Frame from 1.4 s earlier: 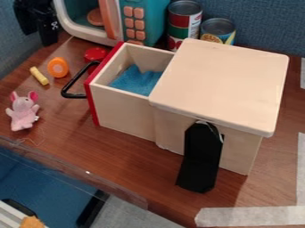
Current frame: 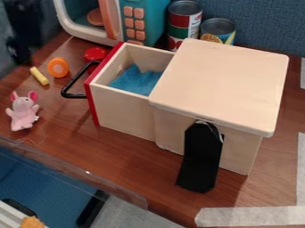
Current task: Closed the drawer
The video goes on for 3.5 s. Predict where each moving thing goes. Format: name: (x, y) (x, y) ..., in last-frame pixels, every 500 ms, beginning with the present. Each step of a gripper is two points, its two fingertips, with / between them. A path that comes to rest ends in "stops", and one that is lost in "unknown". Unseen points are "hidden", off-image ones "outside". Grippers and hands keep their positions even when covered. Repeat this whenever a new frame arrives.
wooden drawer with red front and black handle: (127, 90) (127, 90) (127, 90) (134, 94) (156, 99) (184, 104) (189, 106) (190, 107)
orange toy carrot piece: (58, 68) (61, 67) hidden hidden (59, 62) (68, 63) (72, 57) (71, 54)
black robot gripper: (20, 63)/(23, 59) (41, 82)/(44, 77) (59, 92)/(63, 86) (64, 96)/(68, 91) (83, 102)/(87, 96) (113, 105)/(117, 100) (120, 105)/(125, 99) (95, 85)/(99, 80)

